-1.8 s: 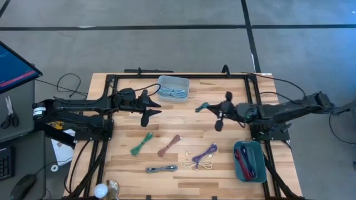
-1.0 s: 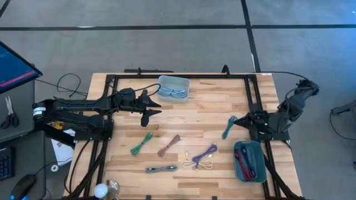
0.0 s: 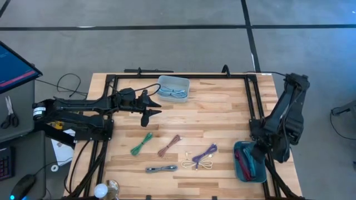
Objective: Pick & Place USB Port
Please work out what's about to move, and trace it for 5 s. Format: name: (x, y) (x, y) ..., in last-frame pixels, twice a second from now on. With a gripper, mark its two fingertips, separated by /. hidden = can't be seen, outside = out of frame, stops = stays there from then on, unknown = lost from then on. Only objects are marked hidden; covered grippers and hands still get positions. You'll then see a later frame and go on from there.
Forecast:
purple USB cable: (205, 154) (205, 154) (205, 154) (205, 154) (205, 154) (205, 154) (205, 154) (204, 149) (201, 140) (203, 133) (203, 131)
robot's right gripper: (251, 153)/(251, 153) (253, 154)/(253, 154) (252, 157)/(254, 156) (234, 152)/(234, 150) (219, 137)/(219, 134) (217, 147)/(217, 144) (214, 154)/(215, 149) (214, 149)/(214, 149) (211, 140)/(211, 140) (201, 122)/(201, 122) (206, 129)/(206, 128)

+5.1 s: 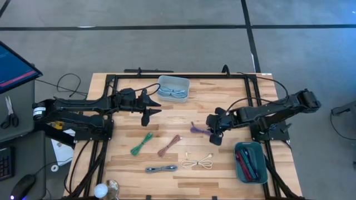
purple USB cable: (203, 131) (203, 131) (203, 131) (203, 130) (203, 129) (201, 129) (195, 118) (187, 102) (175, 89) (173, 87) (173, 91)
robot's right gripper: (207, 129)/(208, 127) (210, 131)/(212, 125) (209, 133)/(212, 127) (208, 137)/(210, 130) (208, 134)/(209, 133) (208, 134)/(208, 133) (201, 123)/(201, 123) (191, 105)/(191, 105) (179, 92)/(179, 92) (176, 90)/(176, 89) (175, 91)/(176, 88)

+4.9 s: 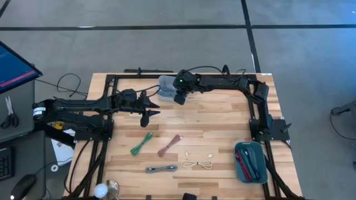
robot's right gripper: (175, 91)/(176, 88) (178, 94)/(179, 90) (195, 115)/(195, 111) (202, 141)/(202, 136) (204, 158)/(204, 154) (206, 166)/(205, 161) (205, 167)/(204, 163) (204, 165)/(204, 165) (204, 153)/(204, 153) (200, 156)/(200, 155) (200, 166)/(200, 161)

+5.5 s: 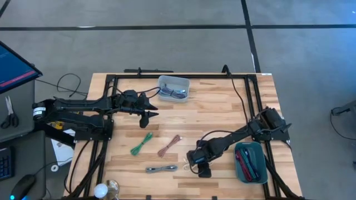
white USB cable: (197, 163) (197, 162) (198, 162) (199, 148) (195, 127) (185, 106) (177, 94) (171, 84) stops
robot's right gripper: (199, 166)/(199, 161) (200, 164)/(200, 162) (199, 163)/(199, 163) (199, 154)/(199, 154) (194, 128)/(194, 128) (183, 106)/(183, 106) (176, 87)/(176, 87) (169, 87)/(169, 87) (171, 87)/(171, 87) (172, 87)/(172, 87) (169, 86)/(169, 84)

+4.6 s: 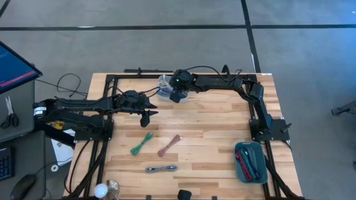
robot's left gripper: (157, 108)/(158, 112) (157, 108)/(158, 112) (157, 108)/(158, 112) (157, 108)/(158, 112) (157, 108)/(158, 112) (157, 108)/(158, 112) (159, 109)/(160, 113) (162, 121)/(162, 125) (165, 132)/(164, 136) (166, 137)/(167, 143) (168, 141)/(168, 147)
robot's right gripper: (172, 87)/(172, 87) (169, 87)/(170, 85) (172, 93)/(172, 90) (192, 102)/(192, 100) (188, 99)/(188, 96) (199, 104)/(199, 101) (208, 110)/(209, 107) (212, 102)/(213, 100) (220, 102)/(221, 99) (224, 99)/(225, 97) (224, 99)/(225, 96)

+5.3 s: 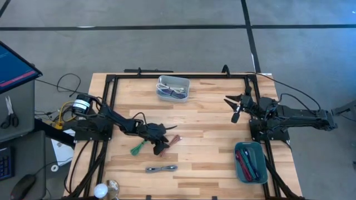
pink USB cable: (170, 146) (170, 145) (170, 144) (172, 141) (173, 113) (169, 91) (171, 87) (172, 85) (172, 86) (172, 89) (172, 90)
robot's left gripper: (168, 143)/(169, 148) (169, 142)/(170, 146) (170, 144)/(170, 144) (173, 140)/(173, 140) (173, 113)/(173, 113) (168, 91)/(168, 91) (173, 88)/(173, 88) (172, 85)/(172, 85) (172, 85)/(172, 86) (171, 83)/(172, 86) (164, 88)/(165, 90)

